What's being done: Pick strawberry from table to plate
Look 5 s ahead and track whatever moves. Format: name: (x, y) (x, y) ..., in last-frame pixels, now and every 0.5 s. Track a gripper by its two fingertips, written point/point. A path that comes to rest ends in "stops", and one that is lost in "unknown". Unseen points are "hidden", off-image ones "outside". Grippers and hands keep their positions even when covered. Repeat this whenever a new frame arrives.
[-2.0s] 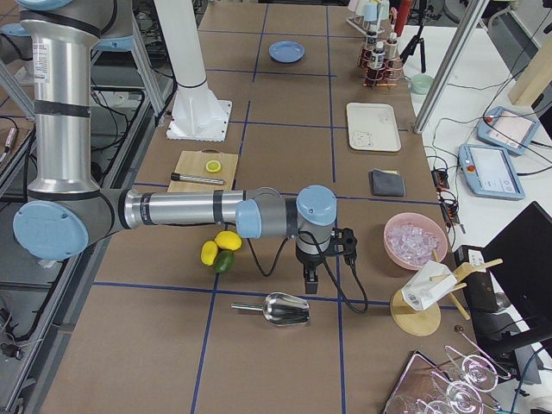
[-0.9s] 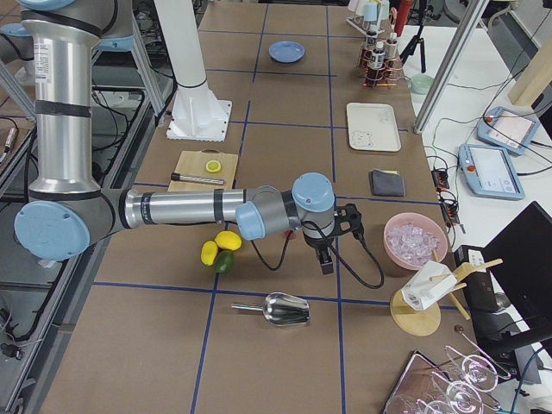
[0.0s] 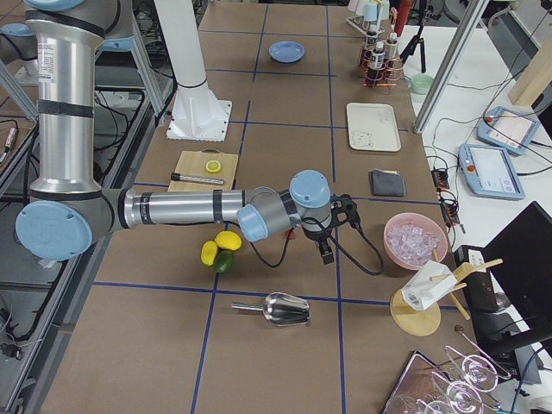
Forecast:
blue plate: (286, 52) (286, 52) (286, 52) (286, 52) (288, 53) (290, 54) (301, 58) (302, 84) (303, 111) (299, 116) (294, 120)
robot's left gripper: (321, 2)/(313, 8) (307, 26)/(301, 31) (298, 42)/(296, 45) (294, 46)/(291, 48) (291, 49)/(291, 49) (291, 49)/(291, 49) (303, 51)/(302, 51) (314, 77)/(314, 77) (303, 101)/(303, 101) (299, 106)/(299, 106) (295, 108)/(295, 109)
robot's right gripper: (316, 231)/(326, 258) (314, 234)/(324, 260) (313, 235)/(323, 261) (312, 235)/(322, 262) (312, 235)/(322, 262) (311, 236)/(321, 263) (309, 237)/(318, 264) (306, 240)/(315, 267) stops

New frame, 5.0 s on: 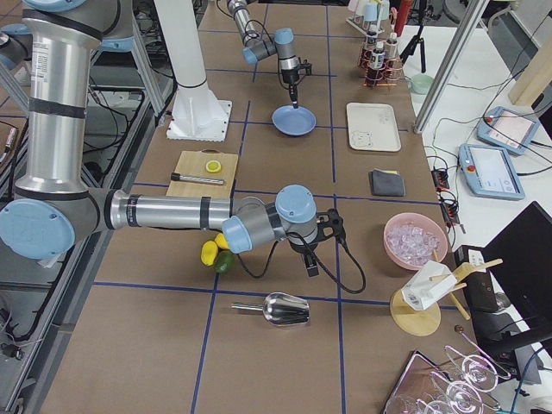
robot's left gripper: (295, 109)/(295, 109) (295, 108)/(294, 110) (308, 89)/(305, 96) (332, 38)/(324, 46) outside/(322, 5) outside stops
robot's right gripper: (304, 242)/(312, 269) (304, 242)/(312, 269) (306, 235)/(316, 262) (310, 223)/(321, 249) (308, 222)/(319, 248) (307, 214)/(316, 239) (295, 210)/(300, 232) (288, 220)/(292, 241) (290, 222)/(294, 240) (292, 226)/(295, 241) (292, 227)/(295, 242)

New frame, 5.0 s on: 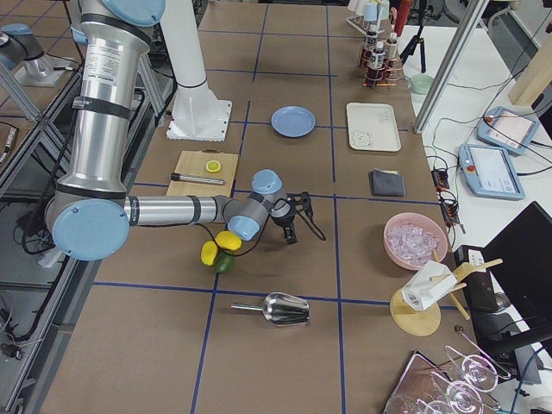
robot's right gripper: (292, 227)/(295, 242) (292, 229)/(294, 237) (297, 196)/(299, 202) (301, 136)/(301, 142) (302, 113)/(301, 118) (300, 120)/(299, 124) (298, 119)/(298, 123) (296, 120)/(295, 124) (293, 121)/(293, 125) (293, 121)/(293, 125) (303, 110)/(302, 122)

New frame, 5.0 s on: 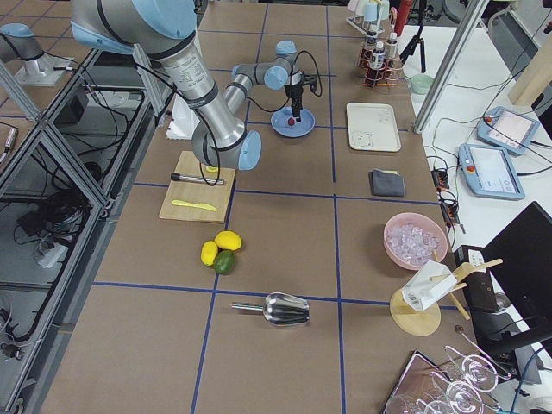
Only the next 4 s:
robot's right gripper: (305, 110)/(303, 122) (333, 134)/(338, 149) (347, 197)/(359, 218) (312, 269)/(315, 299) (294, 276)/(295, 307) stops

